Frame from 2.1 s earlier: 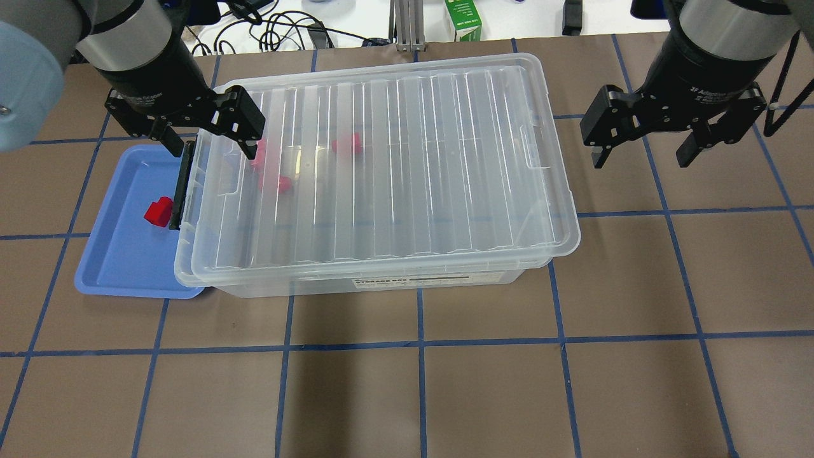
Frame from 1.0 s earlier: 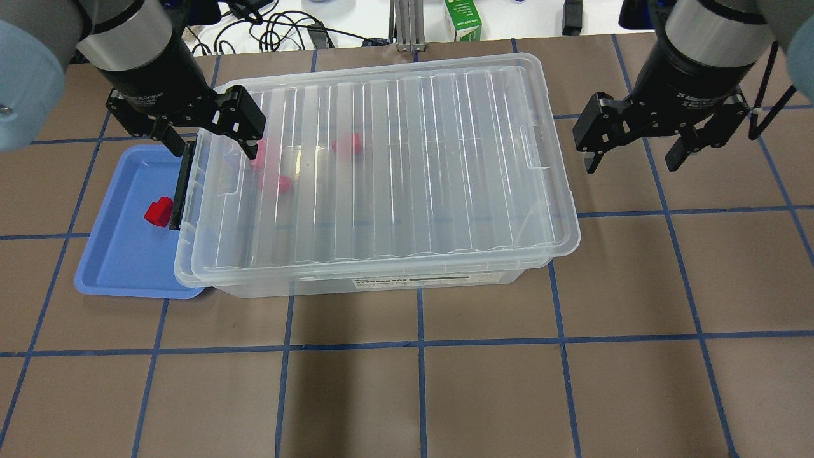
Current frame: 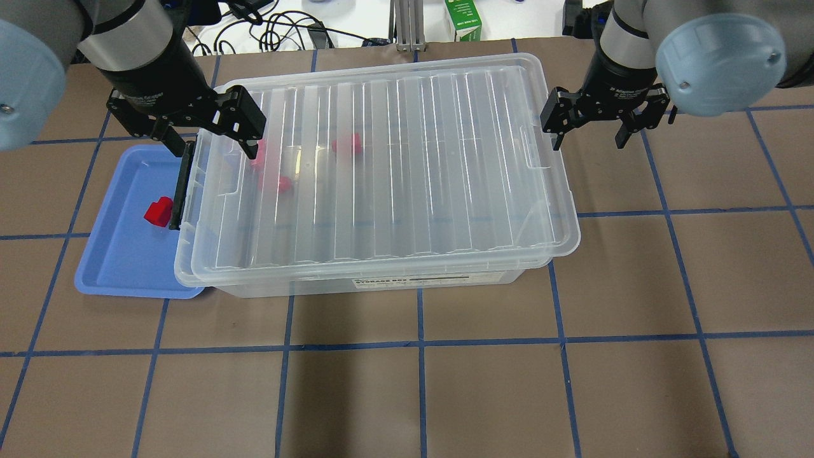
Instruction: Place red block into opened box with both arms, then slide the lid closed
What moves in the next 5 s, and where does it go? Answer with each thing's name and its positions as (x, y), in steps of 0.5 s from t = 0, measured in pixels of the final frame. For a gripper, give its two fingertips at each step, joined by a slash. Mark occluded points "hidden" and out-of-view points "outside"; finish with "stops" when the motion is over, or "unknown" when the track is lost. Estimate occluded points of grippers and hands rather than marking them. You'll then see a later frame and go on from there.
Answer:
clear plastic lid: (382, 164) (382, 164) (382, 164) (383, 164) (402, 162) (433, 160) (453, 158) (471, 158) (483, 159) stops
robot's left gripper: (185, 152)/(252, 153) (186, 152)/(253, 153) (186, 152)/(253, 153) (186, 152)/(252, 153) (186, 152)/(253, 153) (186, 152)/(253, 153) (186, 151)/(253, 153) (186, 152)/(253, 153) (184, 152)/(251, 153) (127, 151)/(189, 155) (78, 161)/(126, 172)
robot's right gripper: (557, 146)/(615, 144) (550, 156)/(606, 155) (549, 161)/(603, 160) (556, 162)/(611, 160) (580, 161)/(635, 160) (603, 158)/(658, 160) (621, 157)/(677, 158) (641, 157)/(697, 156) (653, 158)/(710, 155) (661, 158)/(719, 156) (661, 152)/(720, 150)

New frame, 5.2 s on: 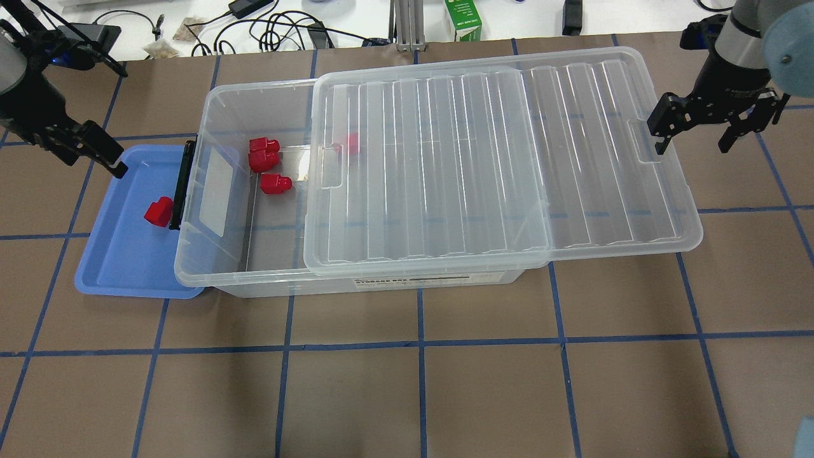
red block: (159, 212) (159, 212) (159, 212) (159, 212) (143, 192) (157, 156) (204, 163) (243, 186) (252, 205) (264, 230) (269, 240)
robot's left gripper: (78, 172)/(119, 184) (106, 192)/(141, 206) (128, 209)/(162, 220) (142, 218)/(165, 223) (136, 207)/(149, 210) (139, 165)/(154, 167) (208, 166)/(226, 166) (239, 198)/(256, 198) (249, 222)/(266, 223) (259, 242)/(274, 242) (263, 251)/(279, 251)
robot's right gripper: (664, 144)/(726, 143) (664, 141)/(729, 141) (653, 145)/(717, 144) (644, 151)/(708, 149) (638, 150)/(704, 151) (643, 156)/(712, 157) (642, 158)/(711, 159) (642, 159)/(710, 160) (659, 160)/(735, 160) (661, 165)/(738, 165) (659, 169)/(735, 169)

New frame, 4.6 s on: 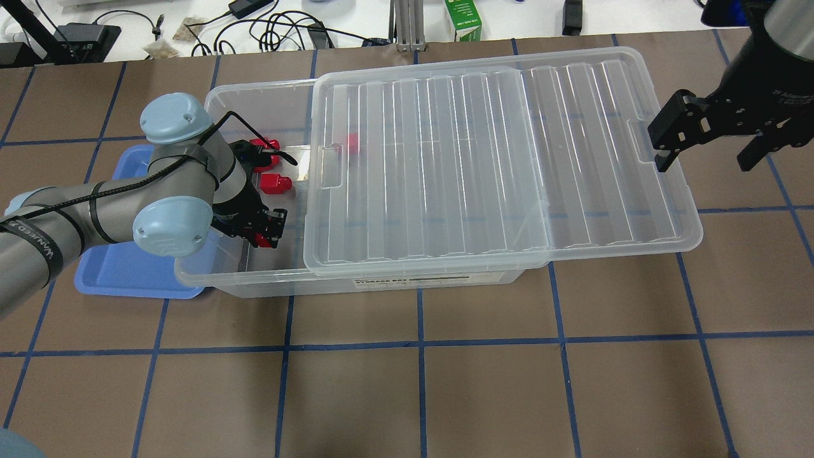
clear plastic lid: (490, 158) (490, 158) (490, 158) (490, 158) (490, 158) (490, 158) (490, 158) (490, 158) (486, 158) (470, 158) (438, 160)
robot's left gripper: (259, 244)/(275, 244) (263, 251)/(279, 252) (260, 249)/(281, 249) (242, 231)/(287, 230) (211, 200)/(263, 198) (177, 162)/(241, 163) (169, 153)/(235, 153) stops
robot's right gripper: (661, 165)/(738, 164) (660, 170)/(735, 170) (680, 167)/(755, 171) (690, 152)/(761, 157) (690, 157)/(756, 158) (690, 155)/(751, 153) (699, 154)/(758, 152) (691, 161)/(748, 158) (678, 166)/(734, 163) (659, 167)/(713, 163) (628, 169)/(682, 165)

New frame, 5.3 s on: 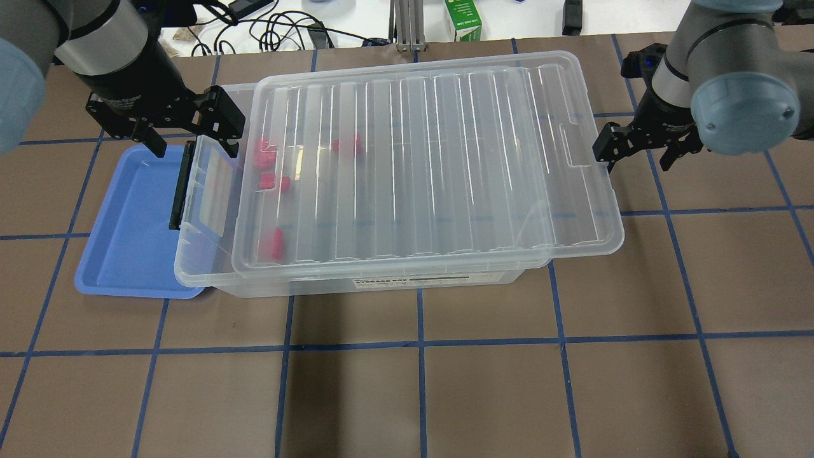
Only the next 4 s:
clear plastic lid: (421, 162) (395, 164) (387, 164) (379, 165) stops
robot's right gripper: (608, 170)/(662, 166) (581, 173)/(635, 170) (573, 174)/(626, 171) (564, 175)/(617, 172) (572, 167)/(628, 164) (597, 177)/(666, 175) (595, 193)/(667, 189) (587, 188)/(658, 182) (590, 189)/(661, 184)

